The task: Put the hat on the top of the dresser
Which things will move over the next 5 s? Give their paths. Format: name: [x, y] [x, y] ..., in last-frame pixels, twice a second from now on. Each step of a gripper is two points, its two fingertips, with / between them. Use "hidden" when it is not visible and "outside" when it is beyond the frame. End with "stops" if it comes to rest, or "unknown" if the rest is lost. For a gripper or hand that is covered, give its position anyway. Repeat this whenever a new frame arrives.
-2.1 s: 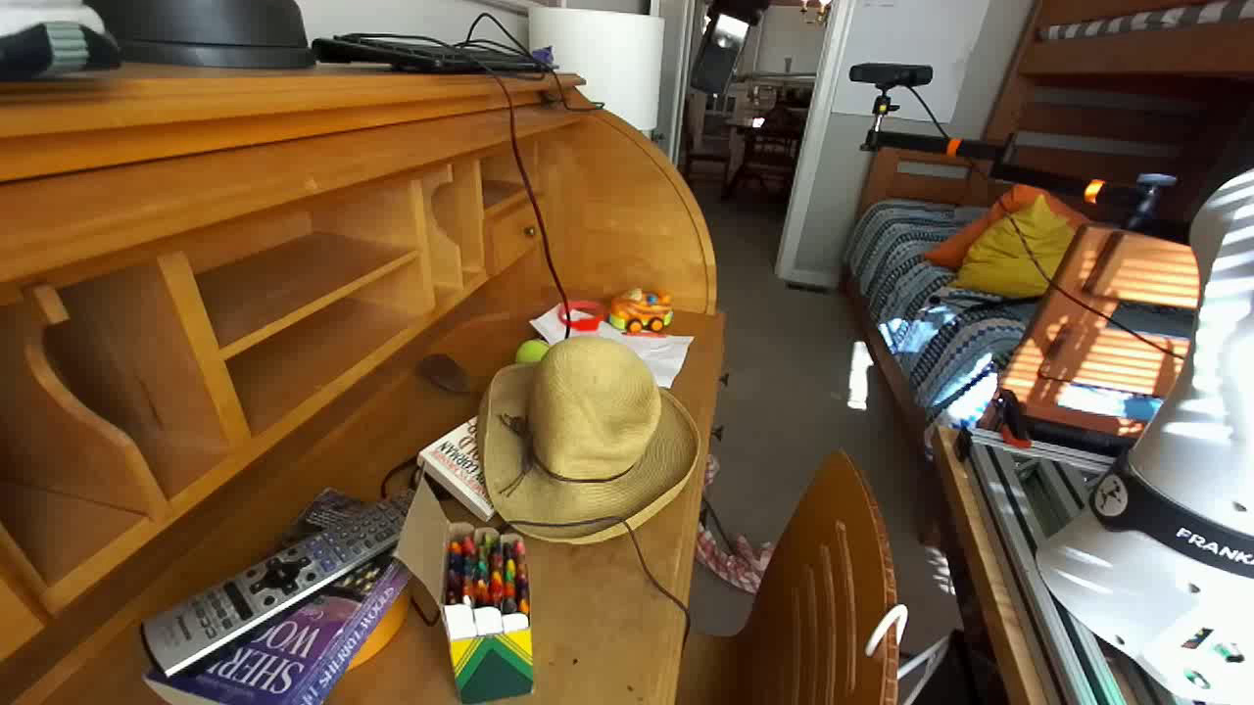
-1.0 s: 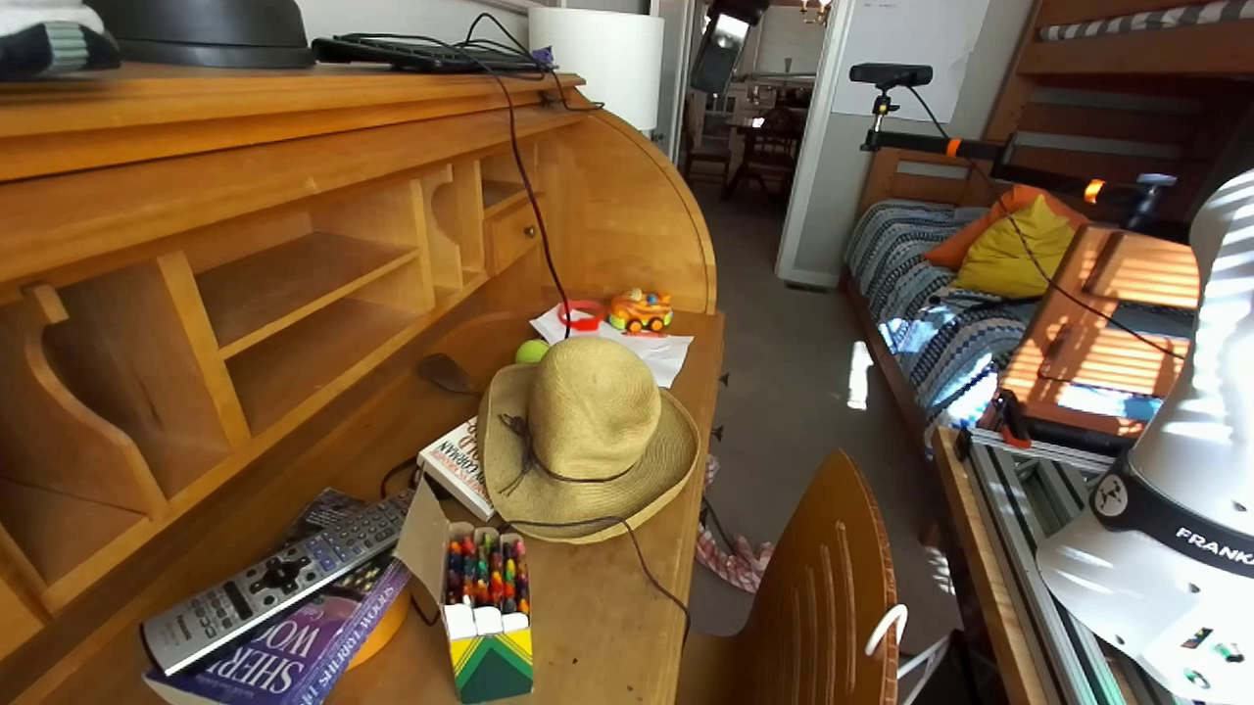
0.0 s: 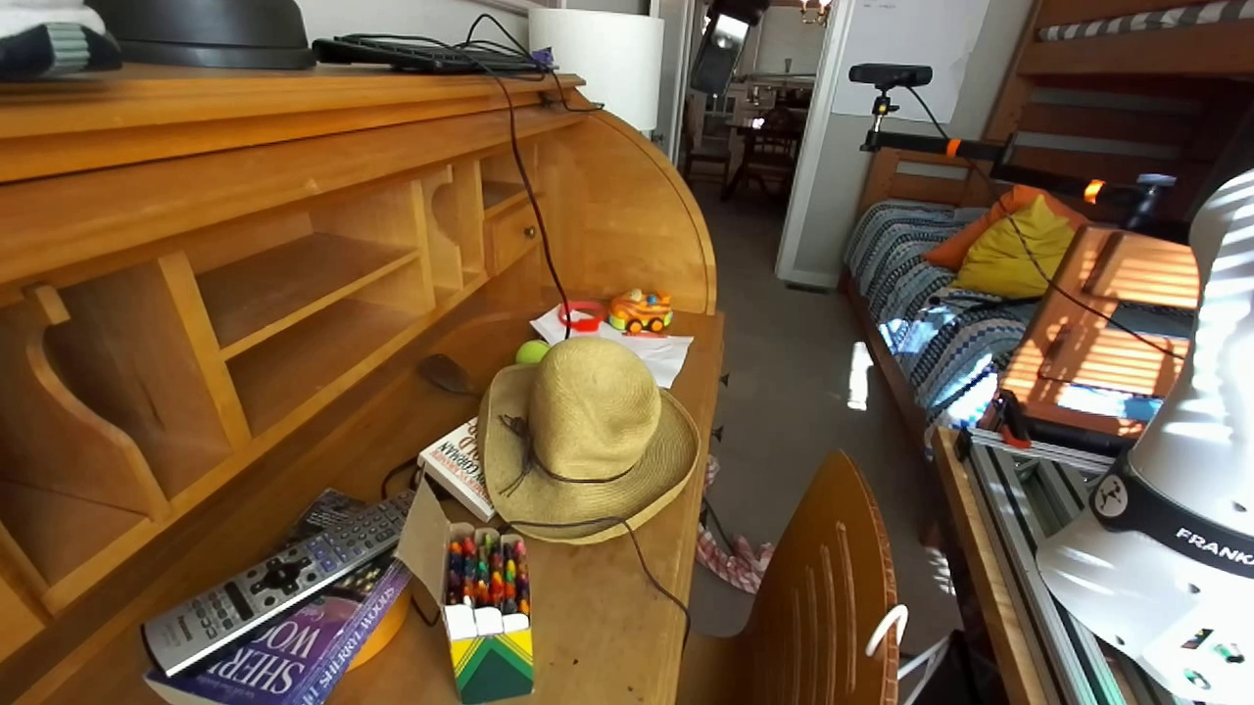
gripper: [703, 82]/[707, 94] [703, 82]/[707, 94] [703, 82]/[707, 94] [703, 82]/[707, 94] [703, 82]/[707, 94] [703, 82]/[707, 94] [695, 120]/[690, 126] [683, 227]/[676, 225] [680, 276]/[667, 279] [679, 286]/[674, 287] [630, 285]/[609, 291]

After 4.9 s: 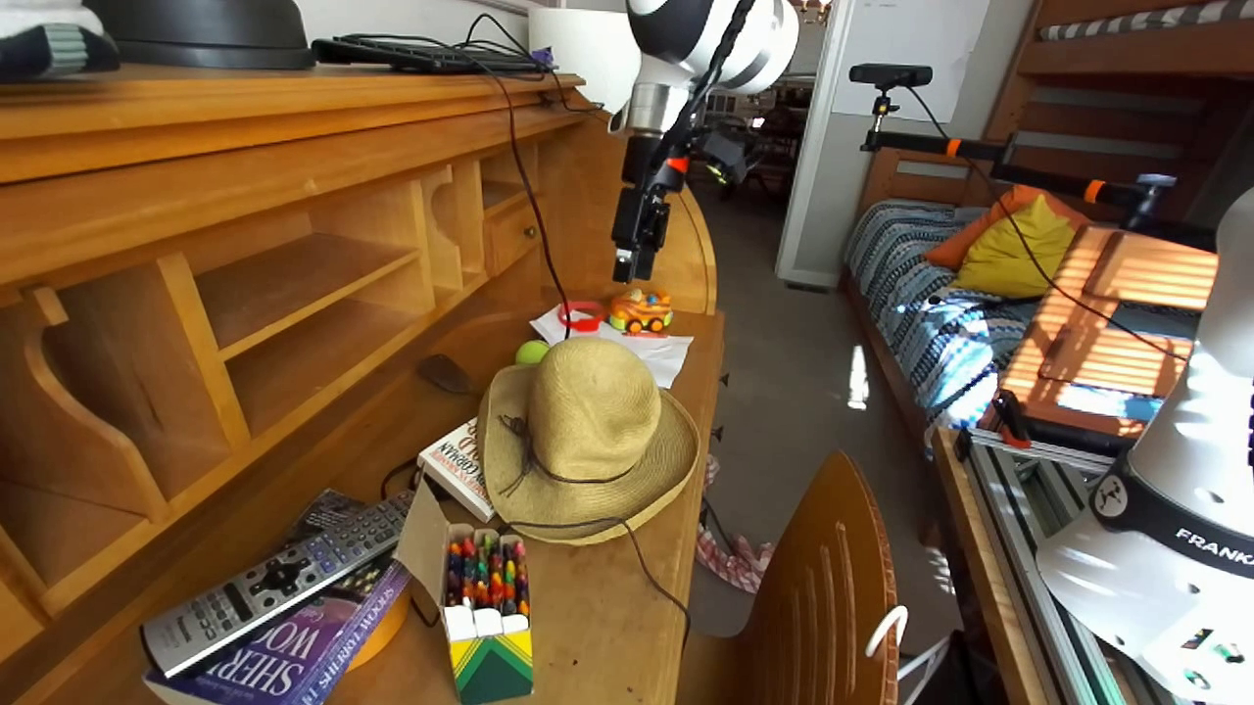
straw hat: [590, 441] [590, 441] [590, 441] [590, 441] [590, 441] [590, 441] [589, 442] [590, 439] [598, 413] [626, 349] [673, 258]
gripper: [643, 279]/[626, 283] [628, 319]/[609, 329] [643, 315]/[629, 319] [629, 319]/[639, 332] [594, 331]/[608, 347] [586, 349]/[595, 370] [591, 369]/[593, 379] [596, 377]/[596, 378] [622, 361]/[622, 362] [646, 298]/[645, 298] [700, 222]/[698, 220]

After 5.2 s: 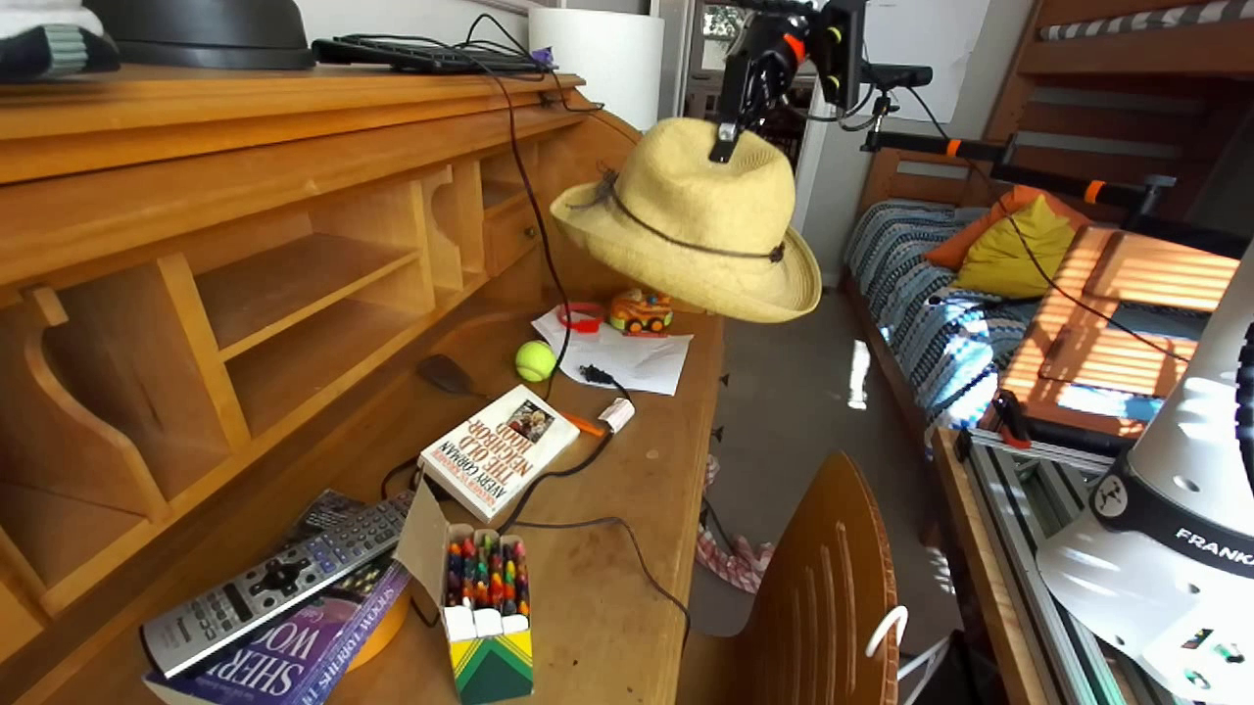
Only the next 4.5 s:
straw hat: [692, 221] [686, 93] hidden hidden hidden hidden hidden hidden [414, 7] [419, 16]
gripper: [724, 165]/[723, 162] [725, 40]/[724, 34] [711, 19]/[710, 12] outside outside outside outside outside outside outside

